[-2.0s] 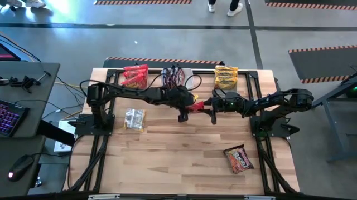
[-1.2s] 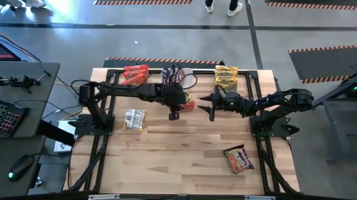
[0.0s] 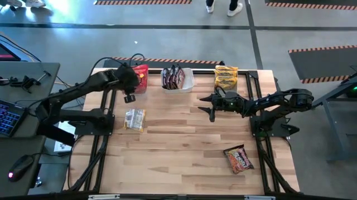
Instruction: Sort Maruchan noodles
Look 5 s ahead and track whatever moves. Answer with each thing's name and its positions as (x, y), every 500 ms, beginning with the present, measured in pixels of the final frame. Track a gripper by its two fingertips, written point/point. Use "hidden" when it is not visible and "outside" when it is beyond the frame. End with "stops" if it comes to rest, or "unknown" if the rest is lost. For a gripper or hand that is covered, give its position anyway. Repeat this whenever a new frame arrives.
robot's left gripper: (134, 84)/(135, 88) (136, 83)/(137, 86) (136, 86)/(136, 89) (135, 87)/(136, 92) (137, 82)/(138, 88) (131, 88)/(131, 90) (129, 88)/(129, 88) (127, 81)/(128, 83) (131, 79)/(132, 81) (138, 89)/(139, 89) (131, 92)/(131, 92)

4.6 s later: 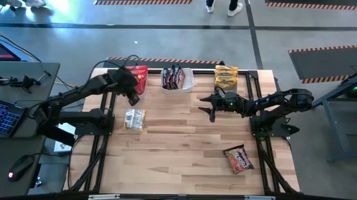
robot's left gripper: (137, 92)/(137, 92) (130, 90)/(130, 90) (135, 86)/(135, 86) (138, 86)/(138, 86) (157, 103)/(157, 103) (147, 119)/(147, 122) (137, 124)/(138, 130) (136, 124)/(136, 128) (139, 125)/(139, 125) (142, 118)/(142, 118) (138, 124)/(139, 126)
robot's right gripper: (198, 107)/(199, 100) (198, 107)/(199, 100) (198, 107)/(199, 101) (198, 107)/(199, 101) (198, 107)/(200, 100) (198, 107)/(200, 100) (198, 107)/(200, 100) (198, 107)/(200, 100) (198, 107)/(200, 100) (198, 107)/(199, 100) (191, 112)/(192, 104)

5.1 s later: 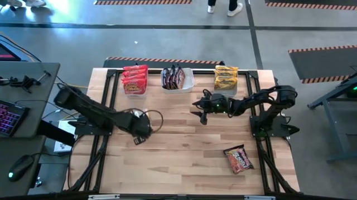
yellow noodle packet: (138, 119) (140, 118) (143, 116) (145, 117) (148, 119) (150, 122) (151, 123) (149, 123) (147, 123) (149, 122) (152, 123)
robot's left gripper: (137, 126)/(138, 129) (135, 126)/(137, 131) (138, 123)/(138, 123) (145, 117)/(145, 117) (149, 116)/(149, 116) (150, 115)/(150, 115) (148, 129)/(149, 132) (153, 128)/(157, 135) (153, 130)/(154, 131) (152, 129)/(152, 129) (155, 130)/(155, 130)
robot's right gripper: (190, 112)/(192, 105) (191, 112)/(192, 105) (189, 111)/(190, 103) (177, 117)/(178, 106) (162, 128)/(161, 118) (153, 125)/(153, 115) (158, 126)/(156, 118) (172, 121)/(170, 113) (176, 118)/(175, 110) (174, 124)/(172, 116) (161, 125)/(159, 116)

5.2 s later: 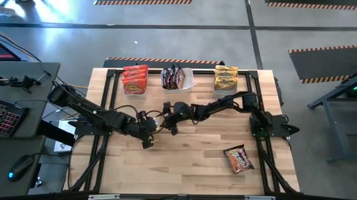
yellow noodle packet: (152, 123) (152, 123) (151, 122) (150, 122) (150, 122) (151, 121) (152, 120) (157, 114) (160, 107) stops
robot's left gripper: (156, 130)/(156, 130) (156, 130)/(156, 130) (156, 125)/(158, 129) (149, 118)/(152, 127) (149, 122)/(151, 129) (147, 121)/(147, 121) (146, 117)/(146, 117) (151, 110)/(151, 110) (153, 103)/(153, 103) stops
robot's right gripper: (159, 126)/(156, 117) (158, 124)/(157, 120) (157, 121)/(157, 121) (156, 121)/(156, 121) (155, 120)/(155, 120) (156, 121)/(155, 119) (166, 123)/(164, 115) (161, 122)/(159, 114) (158, 114)/(157, 106) stops

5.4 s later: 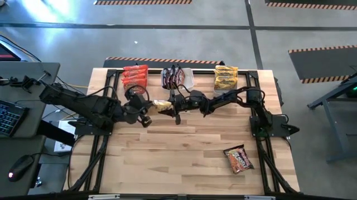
yellow noodle packet: (162, 106) (169, 105) (177, 105) (198, 99) (219, 89) (223, 85) (225, 85) stops
robot's left gripper: (152, 101)/(153, 102) (158, 107)/(160, 111) (153, 106)/(154, 109) (157, 105)/(157, 105) (158, 98)/(158, 98) stops
robot's right gripper: (159, 112)/(158, 108) (161, 113)/(160, 110) (169, 114)/(168, 110) (201, 103)/(201, 99) (225, 95)/(225, 91) (229, 88)/(229, 84) (230, 86)/(230, 82) (228, 88)/(228, 84) (227, 88)/(227, 85) (228, 90)/(228, 84) (226, 87)/(227, 80)

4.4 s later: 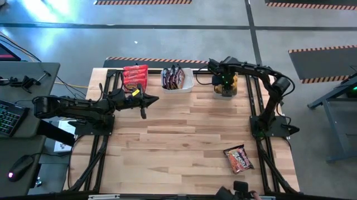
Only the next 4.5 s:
robot's right gripper: (228, 90)/(228, 85) (226, 89)/(227, 82) (228, 85)/(230, 77) (222, 77)/(223, 76) (221, 83)/(221, 83) (213, 92)/(213, 92) (211, 95)/(211, 95) (212, 97)/(212, 97) (221, 92)/(221, 92) (228, 114)/(228, 114)

